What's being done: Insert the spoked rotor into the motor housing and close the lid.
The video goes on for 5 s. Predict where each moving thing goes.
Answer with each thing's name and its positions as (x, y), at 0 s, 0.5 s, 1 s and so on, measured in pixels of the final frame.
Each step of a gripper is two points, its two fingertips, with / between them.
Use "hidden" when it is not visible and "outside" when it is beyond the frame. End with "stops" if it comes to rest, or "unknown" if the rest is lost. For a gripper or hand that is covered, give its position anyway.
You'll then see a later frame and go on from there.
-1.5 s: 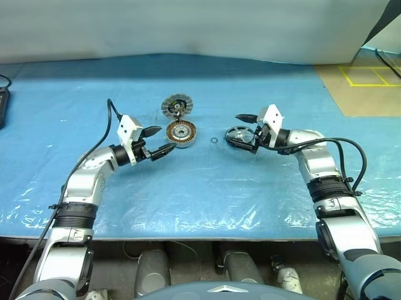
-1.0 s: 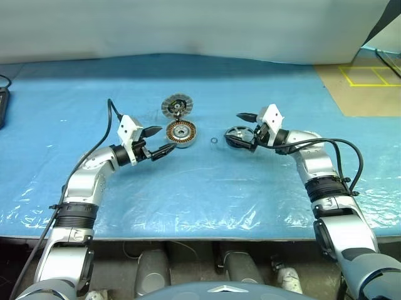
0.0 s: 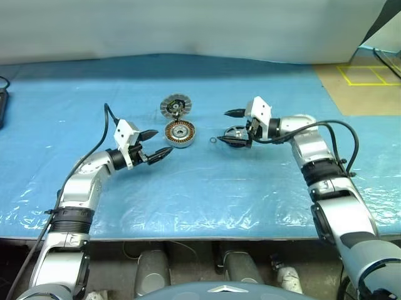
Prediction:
motor housing with copper coils: (180, 134) (183, 133) (186, 133) (189, 133) (192, 133) stops
round metal motor lid: (176, 106) (179, 106) (183, 106) (187, 106) (190, 106) (190, 106) (190, 106) (191, 106) (193, 107) (190, 107) (185, 108)
small dark washer: (213, 140) (216, 140) (218, 140) (222, 141) (224, 141) (224, 141) (224, 141) (225, 142) (226, 142) stops
spoked rotor: (238, 136) (241, 137) (243, 138) (247, 139) (249, 140) (250, 140) (250, 140) (251, 141) (252, 142) stops
left gripper: (159, 131)/(174, 148) (164, 130)/(173, 144) (170, 128)/(173, 141) (177, 128)/(172, 140) (184, 130)/(164, 144) (192, 128)/(170, 142) (195, 130)/(172, 149) (196, 131)/(174, 150) (193, 135)/(179, 146) (190, 137)/(183, 143) (188, 134)/(183, 140)
right gripper: (224, 114)/(216, 138) (224, 120)/(217, 145) (224, 127)/(217, 152) (227, 130)/(219, 154) (235, 126)/(227, 150) (237, 125)/(230, 149) (239, 125)/(231, 149) (236, 130)/(228, 154) stops

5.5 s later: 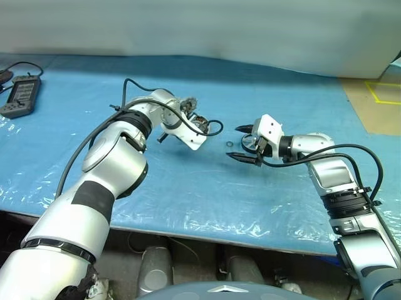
motor housing with copper coils: (195, 129) (198, 130) (202, 131) (201, 144) (199, 159) (199, 171) (196, 172) (190, 171) stops
round metal motor lid: (184, 108) (186, 106) (191, 106) (195, 117) (199, 132) (204, 141) (201, 142) (194, 142) stops
small dark washer: (229, 144) (230, 144) (230, 143) (230, 143) (230, 143) (231, 144) (229, 143) (223, 142) (225, 142) (223, 143) (221, 146)
left gripper: (189, 132)/(185, 137) (191, 133)/(187, 138) (194, 134)/(189, 139) (195, 140)/(190, 145) (196, 146)/(190, 152) (201, 148)/(191, 157) (199, 149)/(189, 158) (190, 149)/(189, 157) (174, 148)/(177, 156) (173, 157)/(176, 166) (172, 167)/(175, 178)
right gripper: (234, 129)/(226, 154) (234, 129)/(226, 153) (234, 128)/(226, 152) (235, 127)/(226, 151) (236, 127)/(227, 151) (236, 126)/(227, 149) (236, 126)/(225, 148) (235, 131)/(223, 151) (225, 134)/(213, 153) (222, 140)/(212, 153) (222, 143)/(217, 149)

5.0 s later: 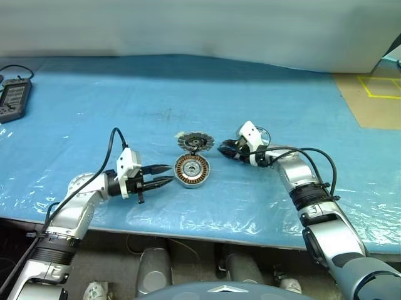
small dark washer: (221, 146) (210, 154) (199, 162) (191, 165) stops
spoked rotor: (254, 138) (256, 138) (258, 138) (258, 137) (258, 137) (258, 137) (259, 137) (259, 137) (258, 137) (257, 137) (244, 144)
right gripper: (222, 143)/(217, 149) (210, 150)/(207, 157) (198, 157)/(197, 165) (191, 161)/(189, 169) (189, 162)/(187, 171) (192, 161)/(190, 170) (217, 153)/(215, 159) (254, 127)/(248, 142) (258, 129)/(251, 144) (261, 132)/(254, 146) (249, 141)/(243, 150)

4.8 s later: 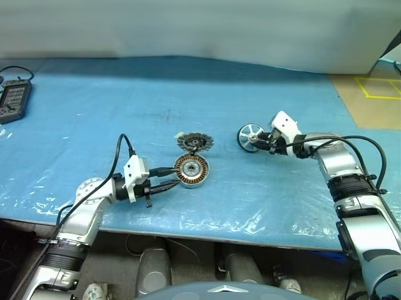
spoked rotor: (252, 138) (232, 153) (204, 158) (193, 164) (194, 163) (195, 164) (192, 167) stops
left gripper: (179, 169)/(181, 181) (176, 172)/(178, 183) (174, 177)/(176, 187) (177, 171)/(180, 182) (177, 171)/(179, 182) (176, 173)/(178, 183) (174, 175)/(177, 185) (173, 175)/(176, 186) (167, 175)/(170, 185) (167, 173)/(170, 183) (167, 171)/(171, 181)
right gripper: (257, 135)/(250, 143) (237, 151)/(234, 159) (210, 154)/(207, 165) (198, 160)/(195, 170) (199, 158)/(195, 168) (200, 159)/(197, 170) (200, 158)/(197, 173) (196, 156)/(194, 171) (198, 159)/(197, 164) (205, 155)/(205, 158) (212, 150)/(212, 152)

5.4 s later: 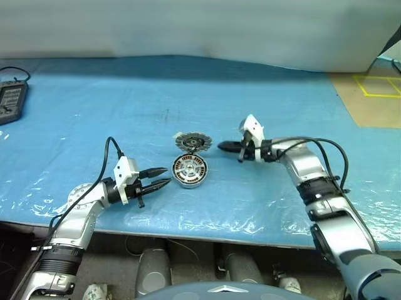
round metal motor lid: (194, 142) (192, 152) (191, 159) (191, 163) (190, 166) stops
right gripper: (217, 145)/(218, 147) (198, 142)/(199, 145) (190, 146)/(188, 154) (188, 145)/(184, 160) (186, 145)/(181, 166) (186, 149)/(181, 171) (186, 154)/(182, 174) stops

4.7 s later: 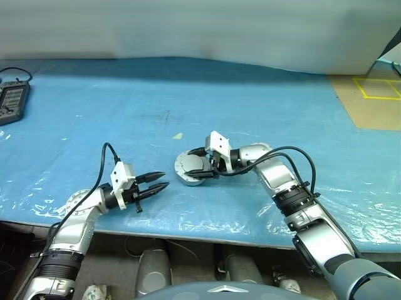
left gripper: (166, 173)/(170, 183) (166, 173)/(170, 183) (166, 174)/(170, 183) (170, 168)/(171, 171) (173, 168)/(174, 170) (180, 167)/(181, 170) stops
right gripper: (187, 153)/(184, 173) (187, 154)/(183, 174) (186, 154)/(182, 174) (186, 155)/(183, 175) (187, 155)/(183, 176) (187, 156)/(185, 176) (195, 154)/(190, 173) (206, 152)/(198, 169) (213, 155)/(205, 166) (205, 173)/(203, 175) (202, 174)/(201, 175)

